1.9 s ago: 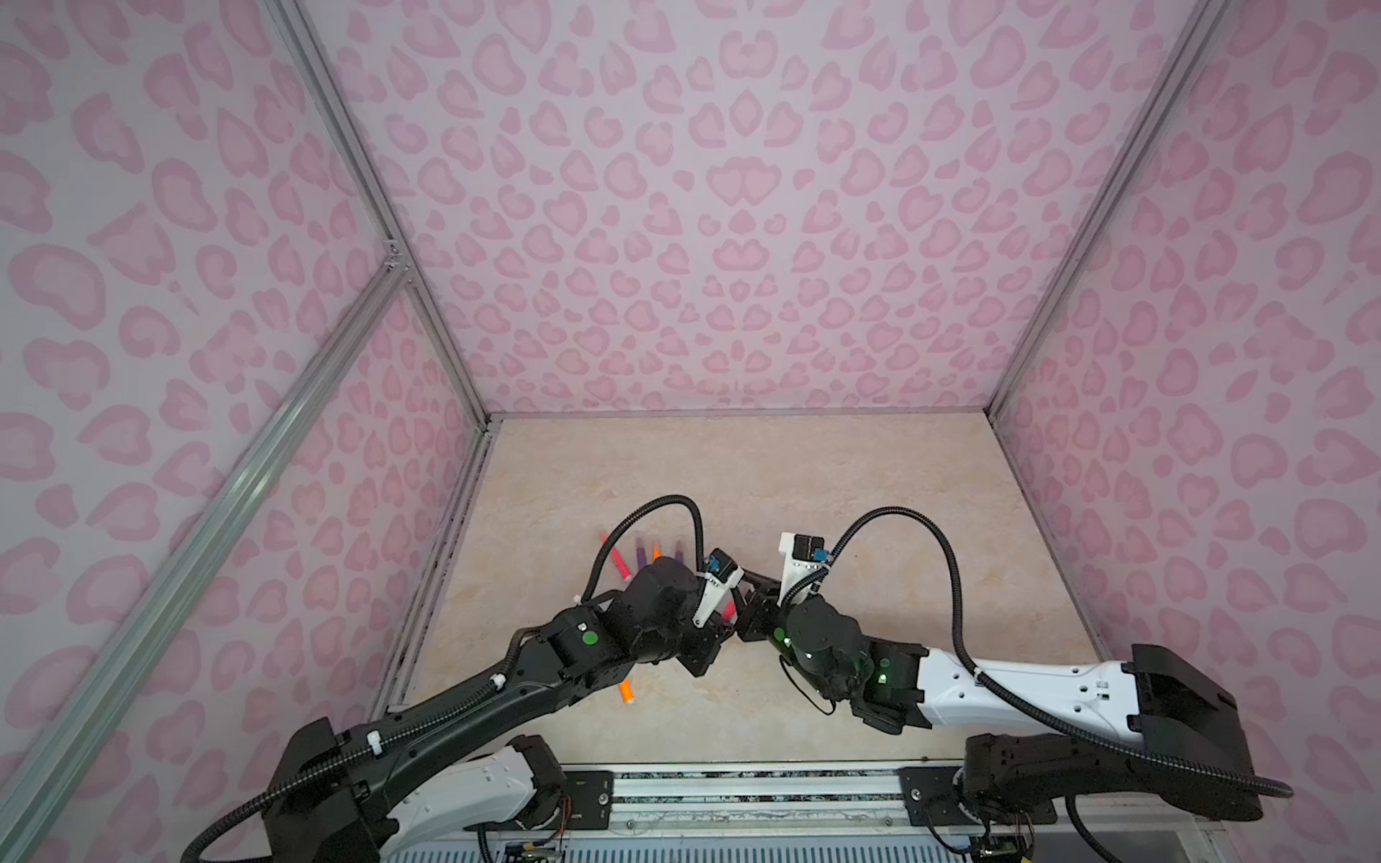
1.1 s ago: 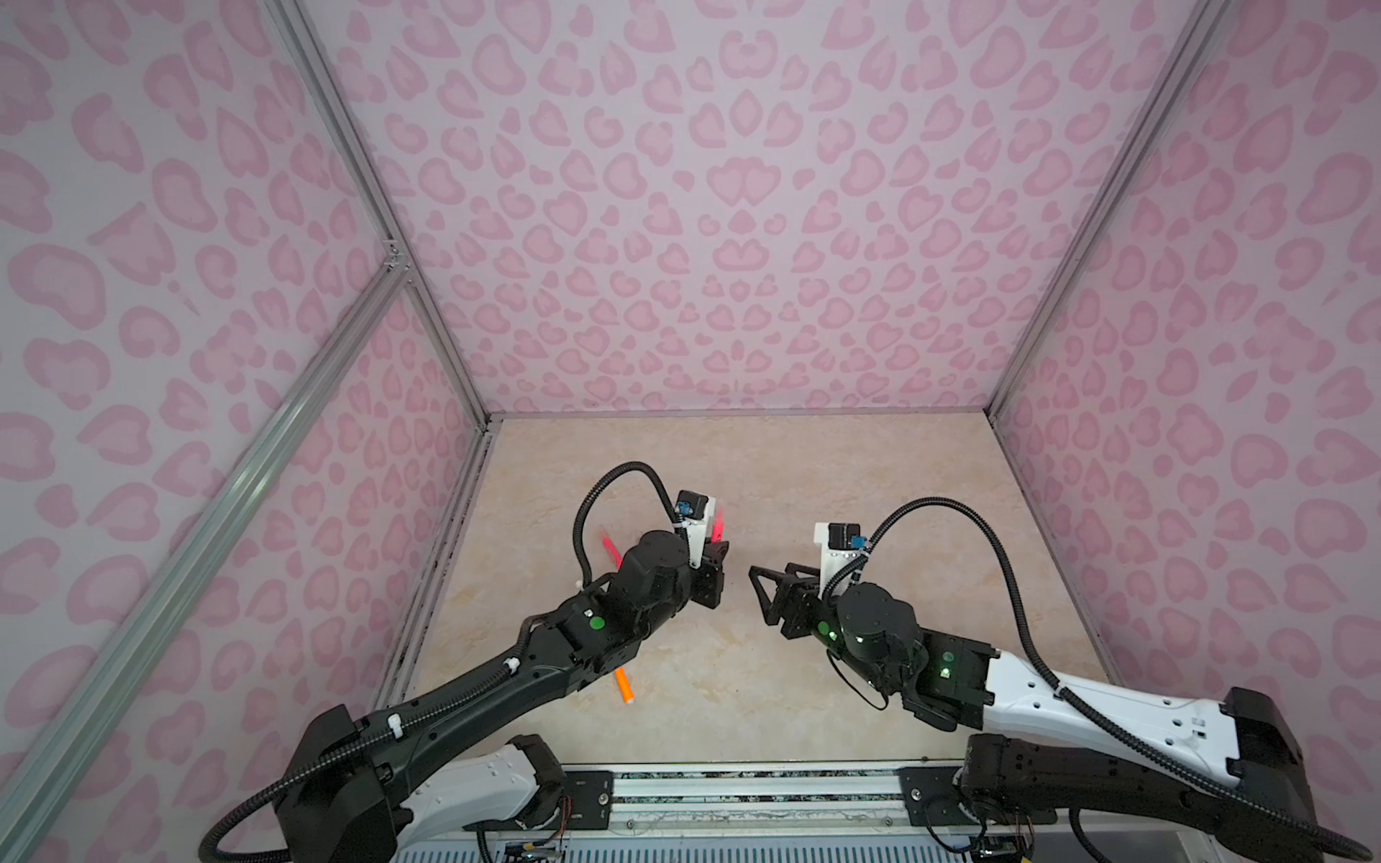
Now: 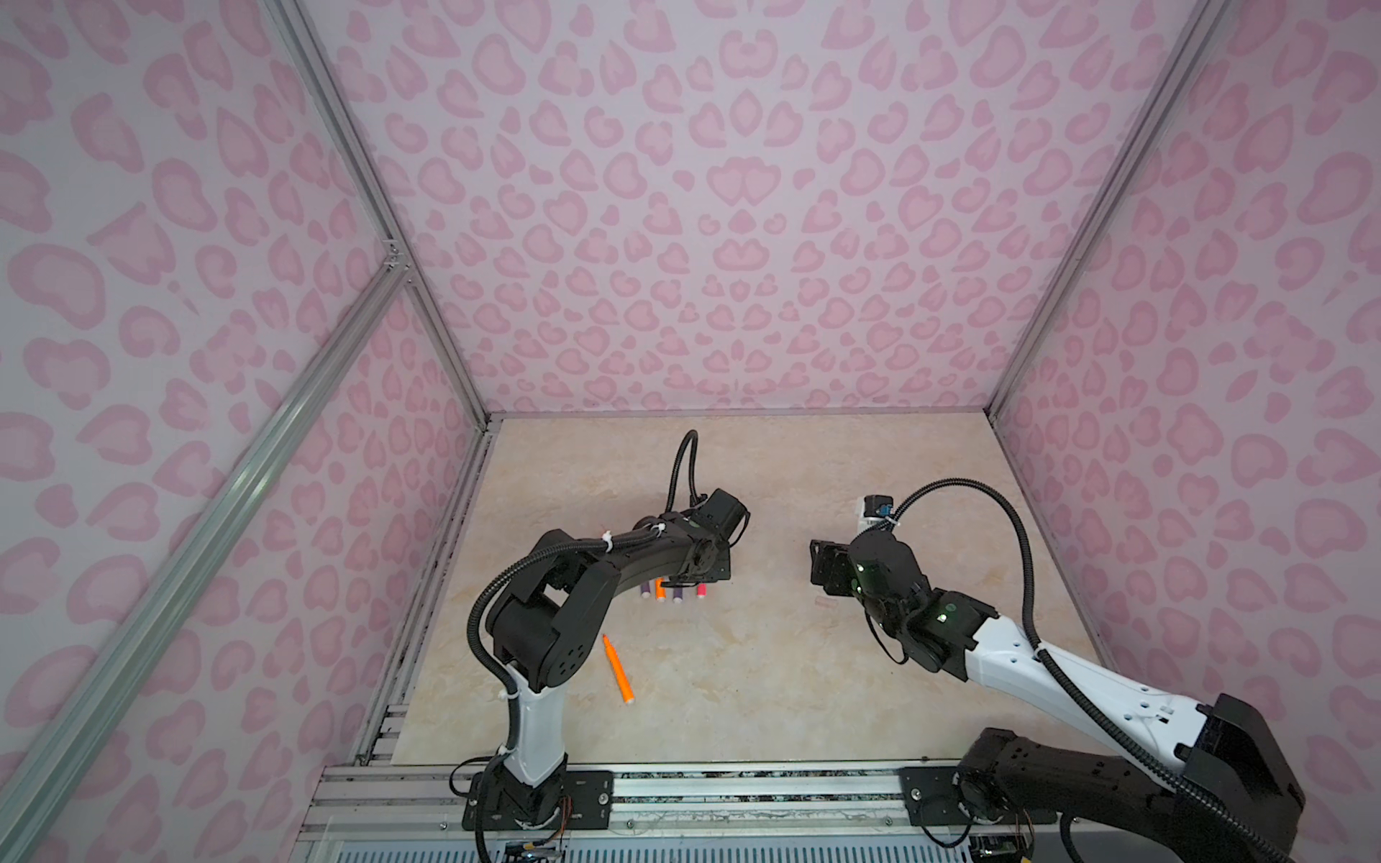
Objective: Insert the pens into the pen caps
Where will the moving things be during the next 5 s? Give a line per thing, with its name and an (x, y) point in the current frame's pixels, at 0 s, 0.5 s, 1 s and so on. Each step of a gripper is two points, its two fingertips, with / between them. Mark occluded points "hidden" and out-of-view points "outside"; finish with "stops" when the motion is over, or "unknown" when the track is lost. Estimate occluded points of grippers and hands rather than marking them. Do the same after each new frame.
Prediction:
orange pen: (617, 669) (617, 669) (617, 669) (617, 669) (617, 669) (617, 669) (712, 580) (765, 560) (780, 570) stops
robot's left gripper: (701, 570)/(708, 570) (672, 547)/(709, 546) (603, 644)/(636, 631) (607, 685)/(632, 671) (607, 685)/(625, 676) (616, 673)/(618, 672) (714, 548)/(720, 548) (767, 571)/(772, 575) (780, 579)/(785, 583) stops
robot's right gripper: (813, 543)/(857, 548) (816, 544)/(860, 548) (804, 553)/(846, 558) (798, 555)/(839, 558) (798, 555)/(839, 559) (798, 555)/(839, 560) (807, 558)/(846, 562) (803, 557)/(827, 555) (782, 562)/(798, 559) (779, 564)/(786, 562) (779, 563)/(781, 563)

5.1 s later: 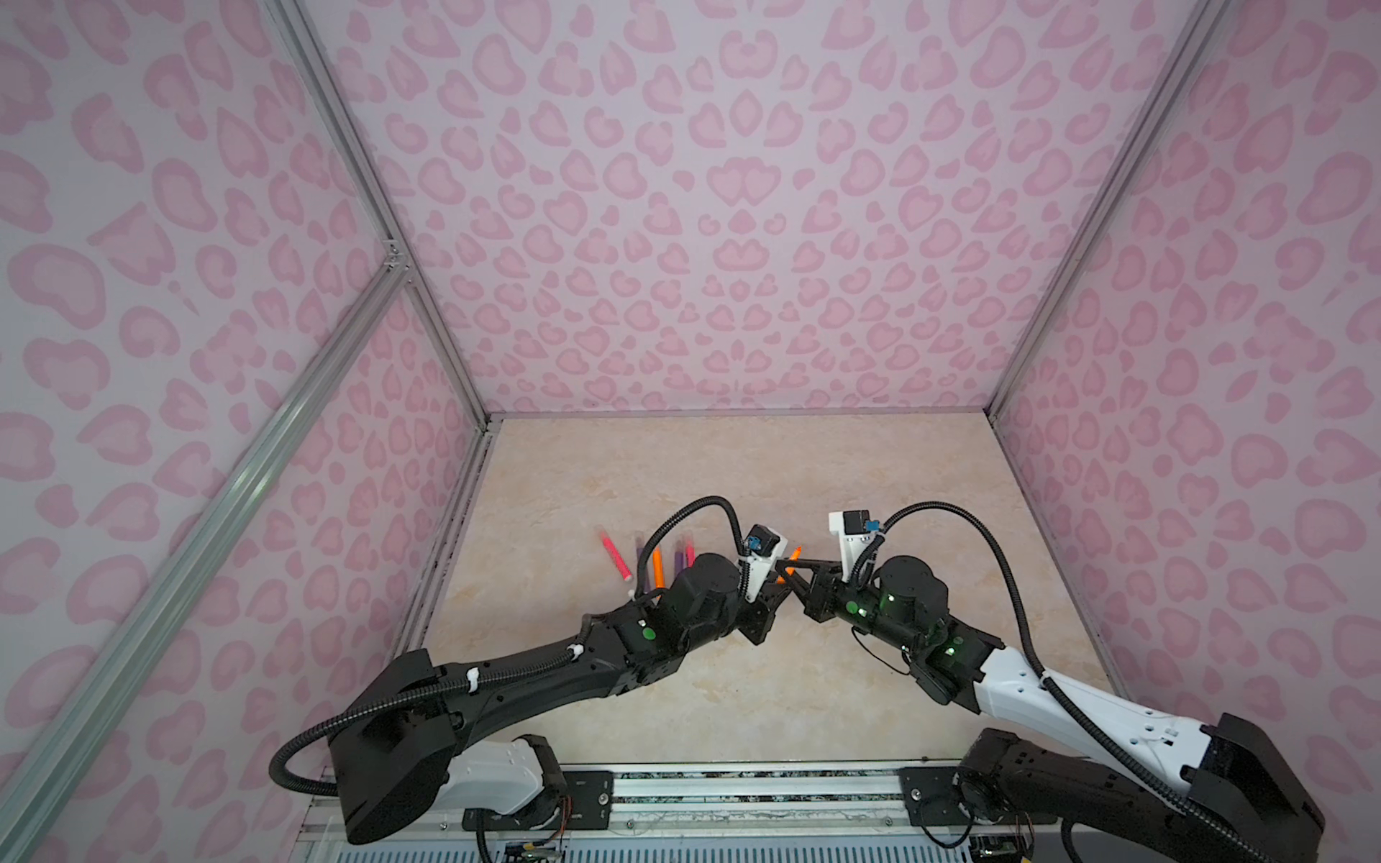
orange pen: (783, 572) (783, 572) (738, 550) (680, 537) (682, 537) (683, 537) (683, 537) (684, 537) (686, 537) (707, 542) (740, 562)
robot's left gripper: (780, 577)/(793, 588) (782, 579)/(791, 586) (739, 550)/(746, 552) (678, 536)/(686, 536) (681, 537)/(688, 538) (684, 538)/(692, 538) (684, 539)/(692, 539) (685, 538)/(692, 538) (686, 537)/(694, 538) (704, 541)/(712, 542) (748, 557)/(754, 560)
robot's right gripper: (778, 564)/(781, 563) (776, 565)/(779, 565) (775, 563)/(797, 562) (807, 569)/(853, 586) (794, 596)/(838, 615) (788, 586)/(828, 602) (790, 586)/(824, 597) (804, 591)/(822, 595) (810, 591)/(817, 592) (814, 585)/(820, 586) (826, 542)/(831, 544)

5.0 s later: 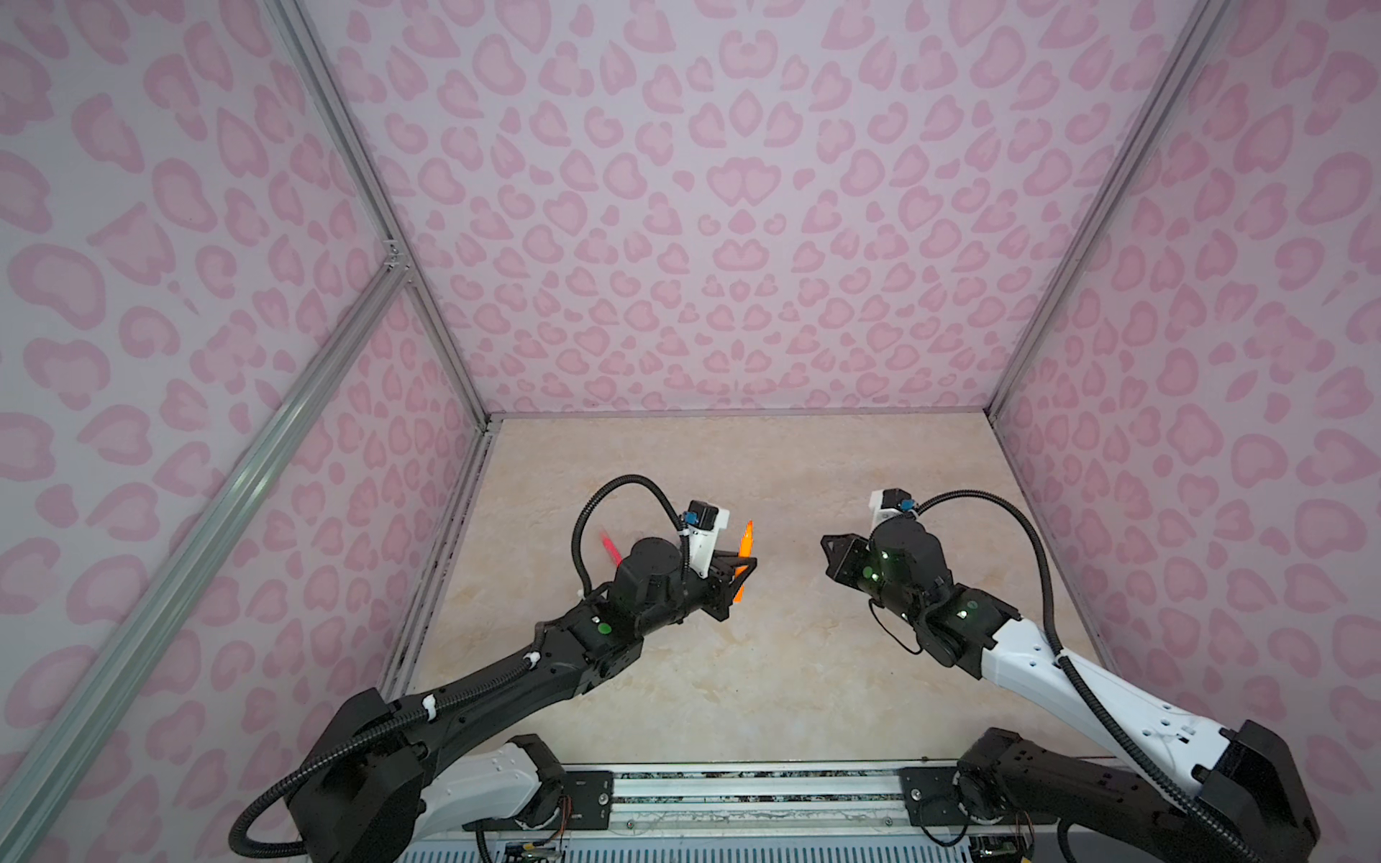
clear pen cap: hidden (764, 505) (755, 509) (753, 512) (755, 516) (751, 521) (747, 527) (744, 531) hidden hidden hidden
robot's right gripper: (825, 539)/(830, 541) (767, 495)/(771, 495) (754, 497)/(758, 497) (751, 505)/(755, 504) (752, 506)/(756, 506) (746, 520)/(749, 520) (745, 536)/(748, 534) (740, 530)/(761, 517) (725, 518)/(752, 514) (718, 521)/(731, 519) (724, 529)/(729, 527)

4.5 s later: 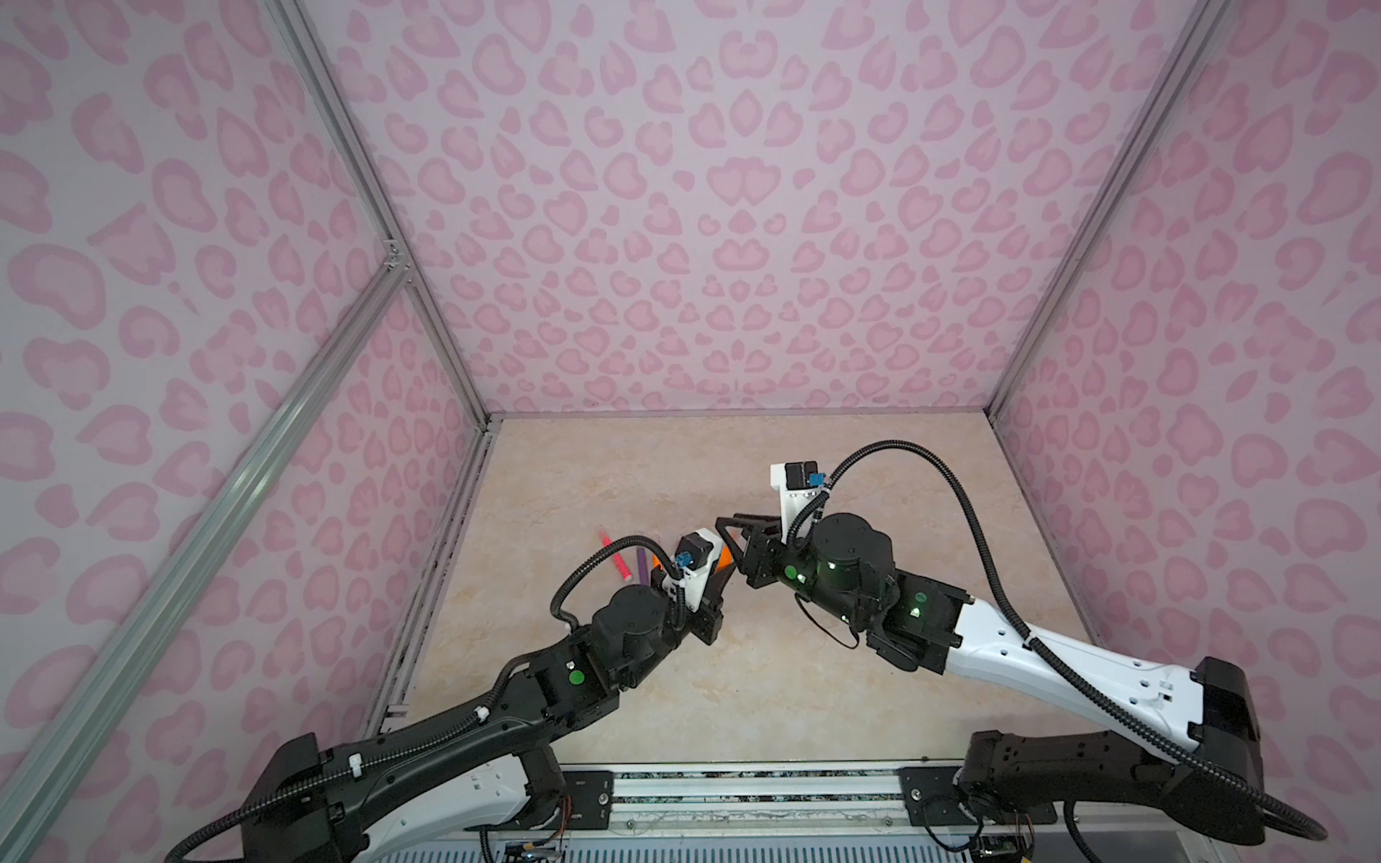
orange pen: (721, 563) (725, 570) (730, 576) (727, 565) (729, 569) (732, 581) (733, 579) (730, 565) (726, 552) (721, 542) (716, 531)

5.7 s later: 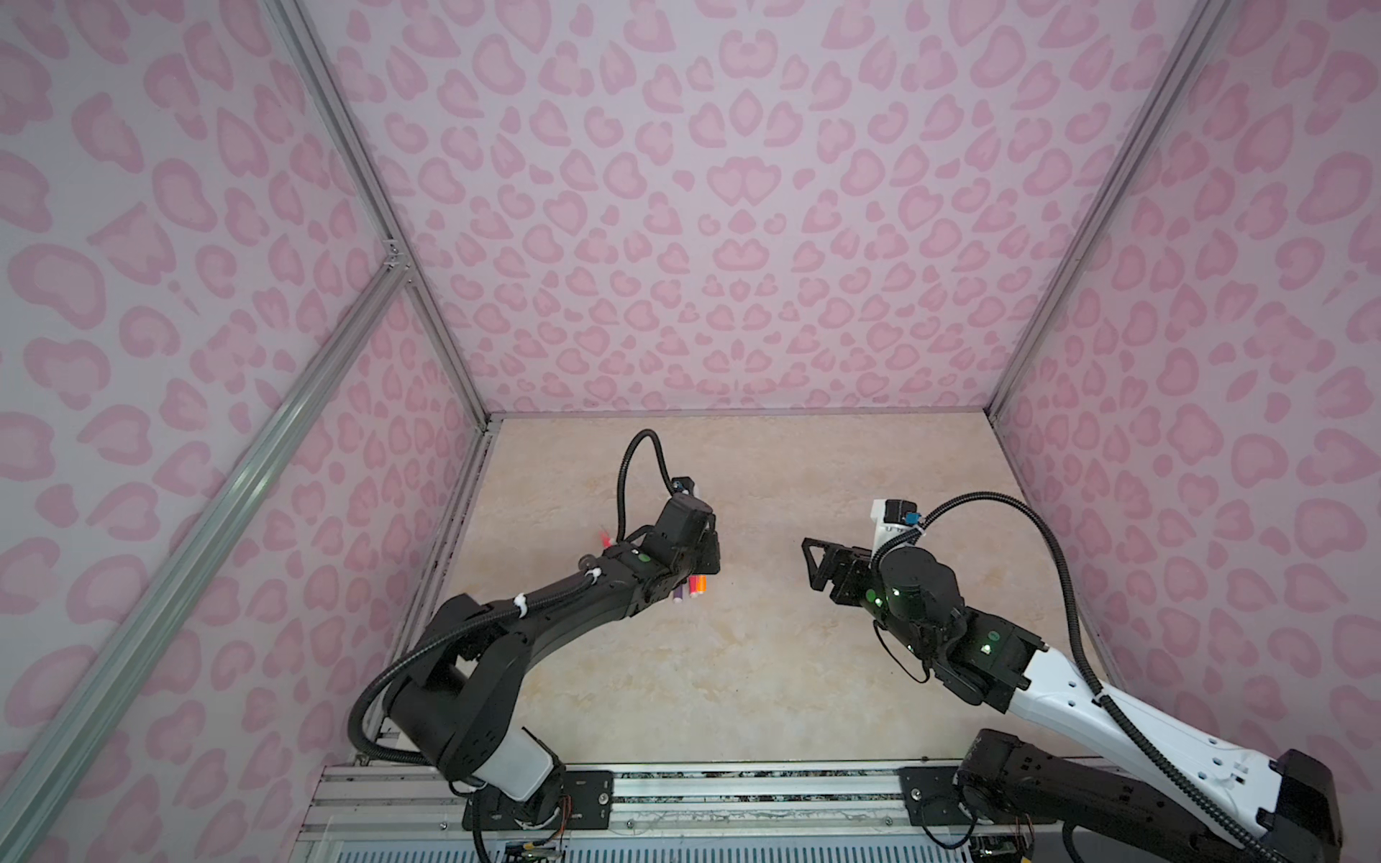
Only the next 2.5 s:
robot's left gripper: (702, 542)/(709, 542) (715, 558)/(722, 557) (673, 516)/(725, 508) (475, 590)/(525, 559) (499, 547)/(550, 527) (519, 539)/(571, 528)
robot's right gripper: (805, 541)/(849, 550) (824, 537)/(871, 552) (895, 511)/(956, 524) (901, 545)/(960, 547) (924, 534)/(981, 543) (916, 520)/(973, 529)

